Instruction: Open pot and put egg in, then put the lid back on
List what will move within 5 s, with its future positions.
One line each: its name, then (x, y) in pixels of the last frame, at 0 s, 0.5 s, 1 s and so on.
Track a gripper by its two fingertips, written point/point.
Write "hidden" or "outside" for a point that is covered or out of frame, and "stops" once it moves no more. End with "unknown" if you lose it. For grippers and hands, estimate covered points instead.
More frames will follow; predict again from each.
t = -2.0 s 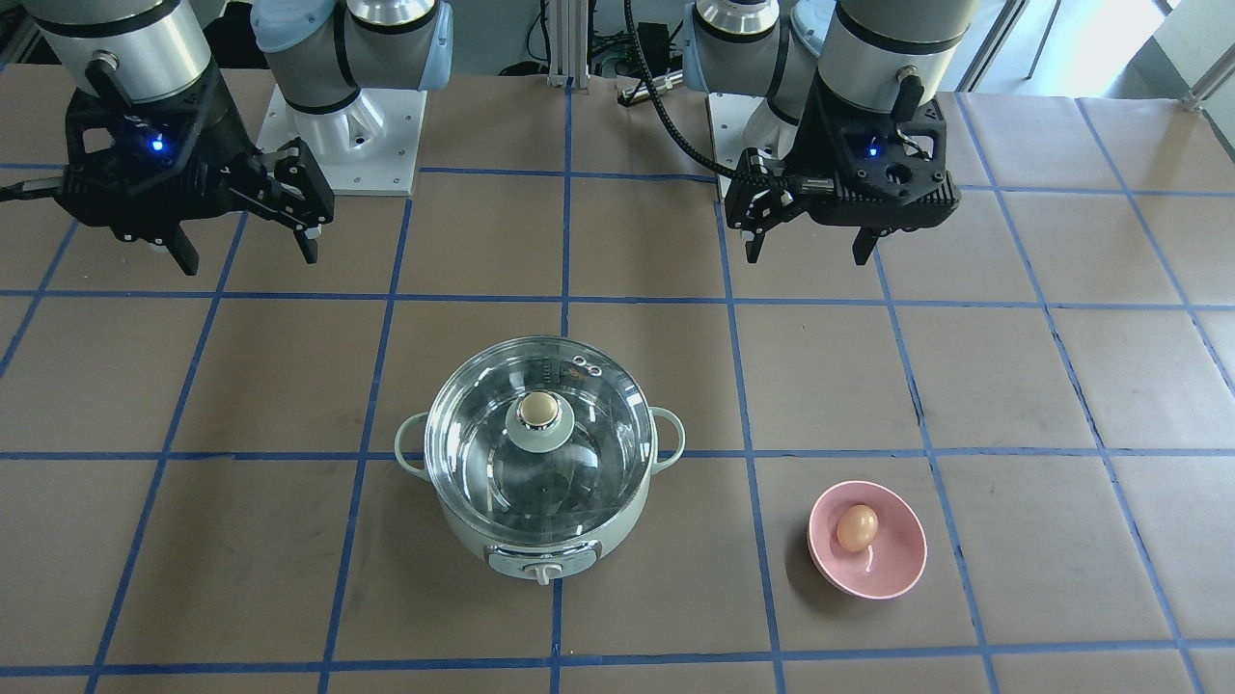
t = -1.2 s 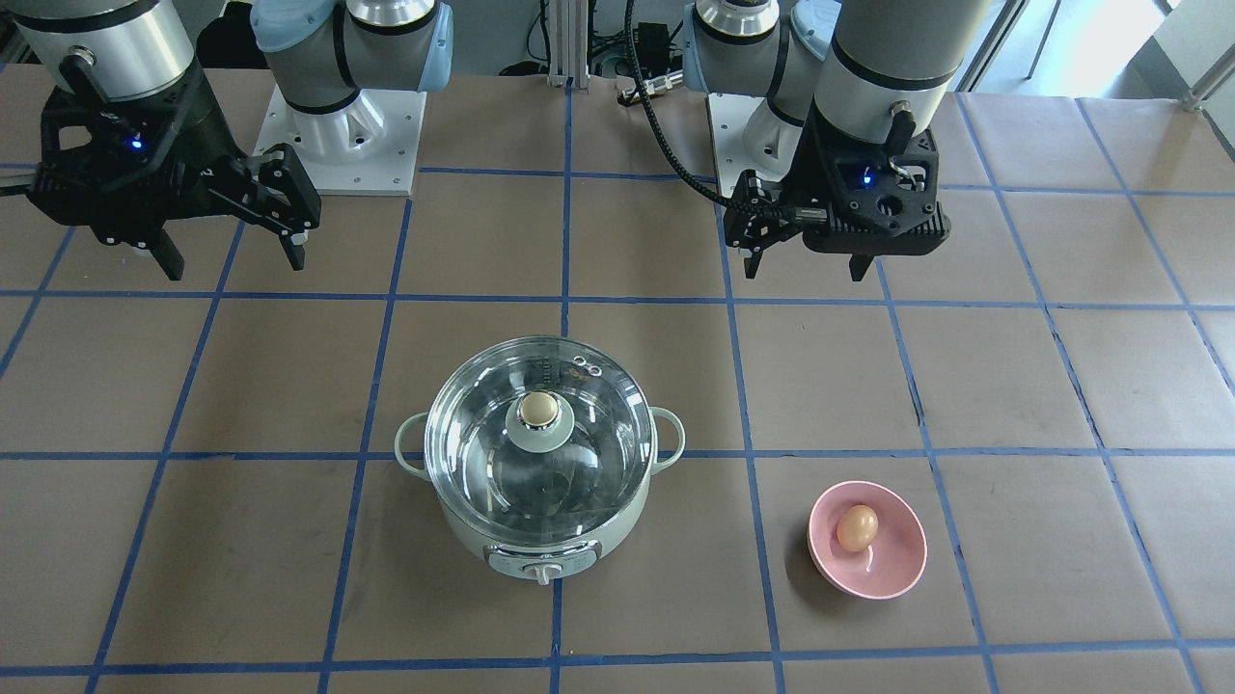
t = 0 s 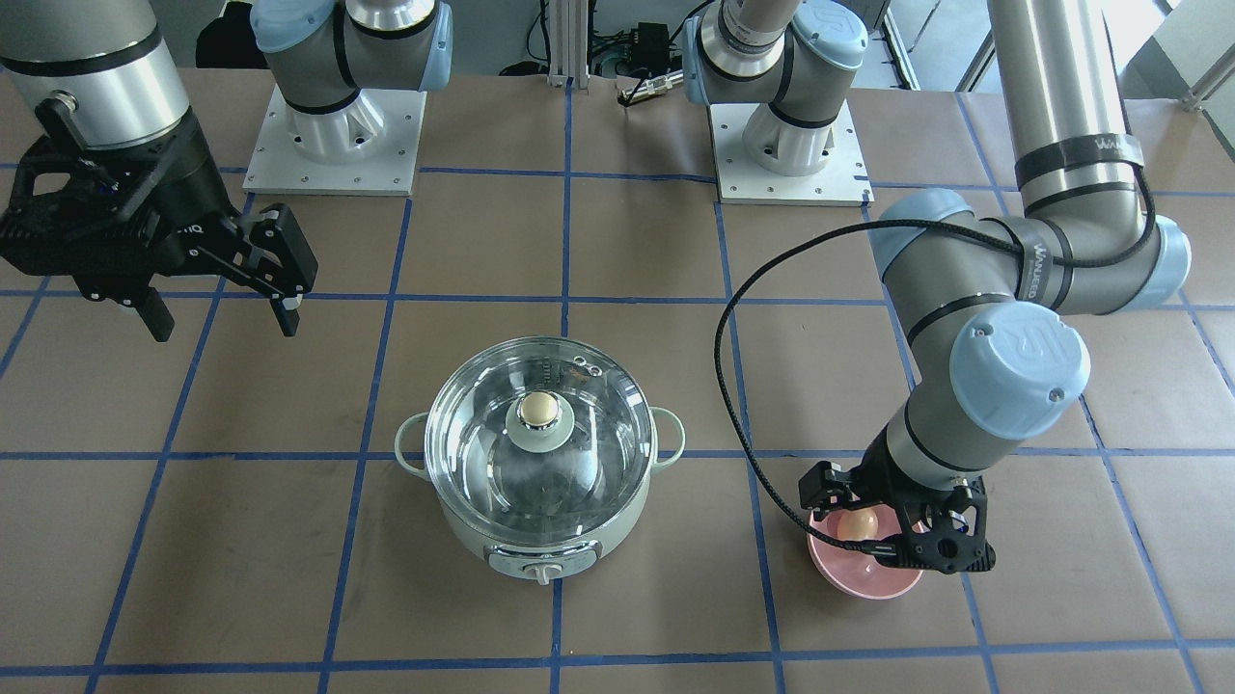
glass pot lid: (538, 436) (538, 436) (538, 436) (538, 436) (538, 436) (538, 436) (538, 436) (538, 436) (485, 426) (419, 415) (344, 405)
brown egg: (857, 526) (857, 526) (857, 526) (857, 526) (857, 526) (857, 526) (861, 525) (874, 521) (842, 505) (800, 485) (746, 473)
robot's left gripper: (900, 515)/(818, 512) (895, 544)/(819, 542) (917, 539)/(844, 539) (901, 538)/(830, 539) (890, 533)/(823, 533) (870, 535)/(832, 534) (877, 533)/(840, 531) (891, 520)/(850, 518) (861, 490)/(818, 485) (849, 484)/(805, 479) (755, 466)/(711, 465)
robot's right gripper: (286, 328)/(168, 330) (414, 405)/(306, 406) (513, 435)/(418, 430) (553, 447)/(466, 438) (568, 446)/(485, 437) (564, 446)/(490, 438) (564, 443)/(491, 435) (569, 440)/(502, 433) (554, 427)/(510, 424) (511, 406)/(463, 406) (340, 385)/(286, 388)

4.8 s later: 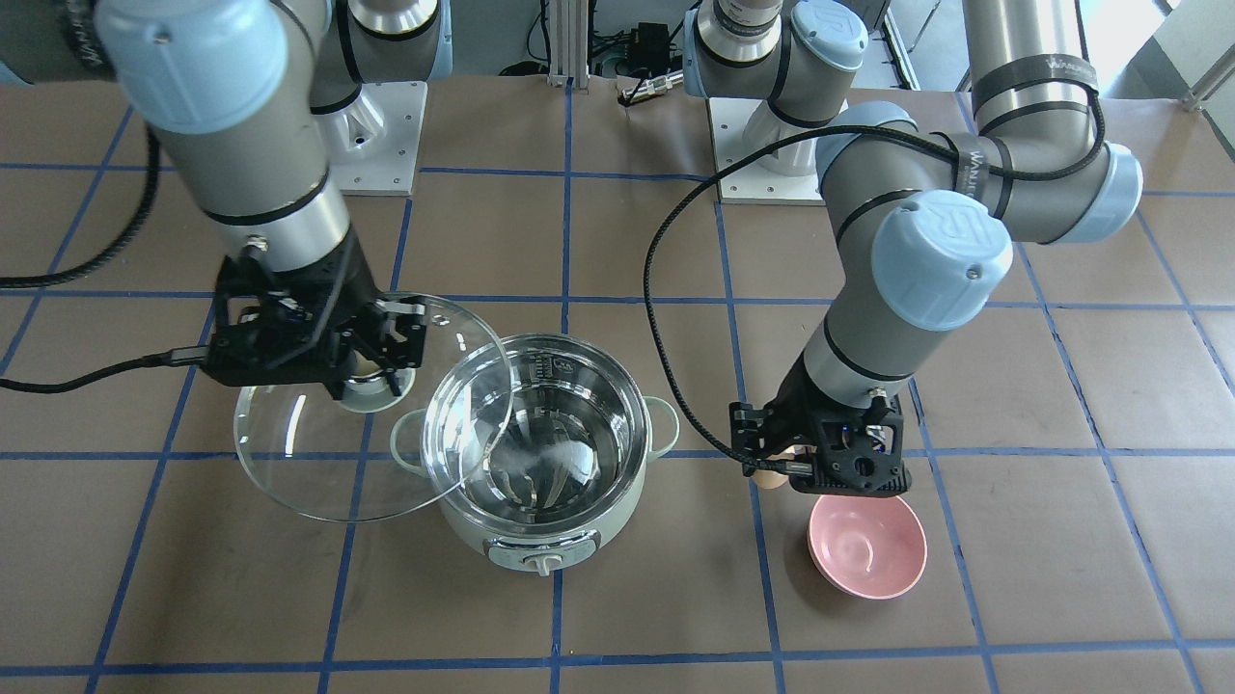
glass pot lid: (374, 407) (282, 400) (190, 394) (100, 387) (100, 387) (100, 387) (139, 390) (268, 398) (398, 407) (479, 418) (523, 430)
brown egg: (772, 472) (693, 474) (615, 476) (538, 478) (539, 476) (540, 474) (544, 475) (556, 485) (568, 495) stops
robot's left gripper: (796, 473)/(753, 470) (654, 452)/(609, 450) (557, 463)/(513, 459) (557, 468)/(515, 464) (557, 467)/(514, 463) (574, 457)/(493, 450) (615, 362)/(528, 357) (760, 243)/(667, 245) (846, 237)/(753, 236) (862, 248)/(769, 246) (861, 249)/(768, 247)
robot's right gripper: (405, 392)/(352, 394) (235, 374)/(178, 379) (130, 368)/(71, 374) (105, 363)/(44, 368) (106, 366)/(45, 371) (108, 365)/(47, 369) (148, 363)/(91, 363) (299, 380)/(244, 377) (470, 399)/(421, 394) (535, 435)/(491, 426) (544, 439)/(501, 429)

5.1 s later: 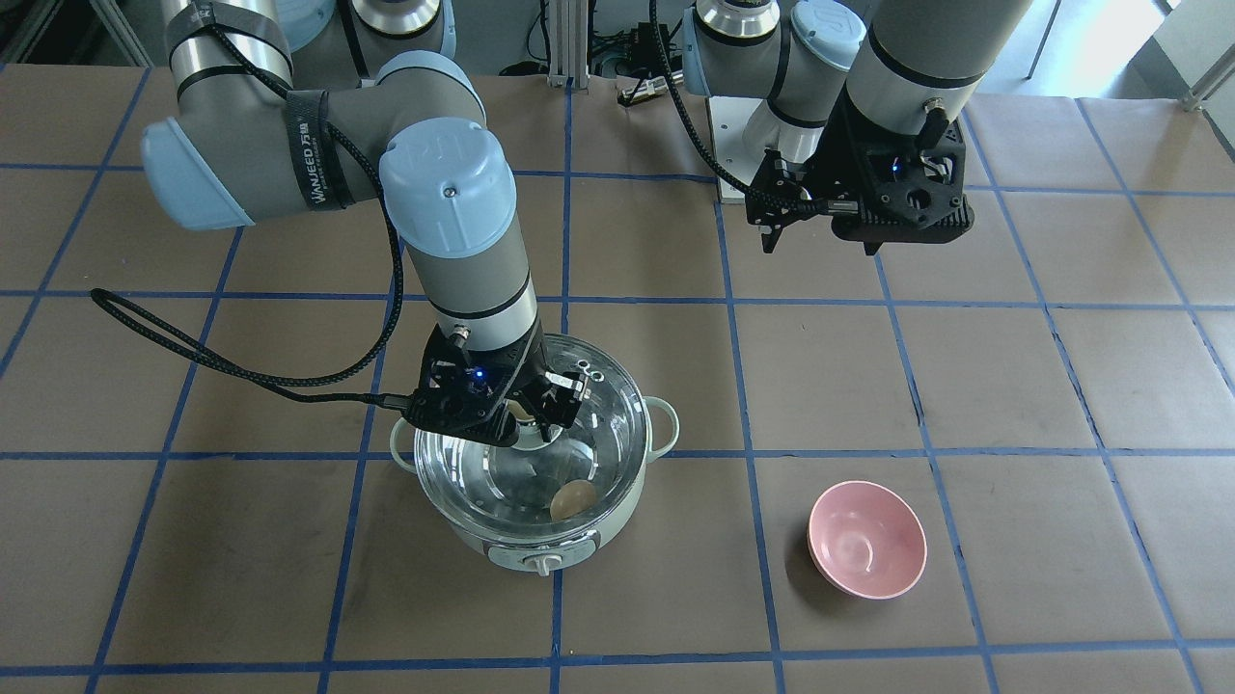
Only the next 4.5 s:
robot's right gripper: (545, 438)/(502, 428) (547, 435)/(504, 425) (547, 435)/(505, 425) (548, 434)/(504, 423) (559, 433)/(479, 419) (437, 400)/(335, 399) (298, 285)/(180, 287) (300, 266)/(185, 267) stops

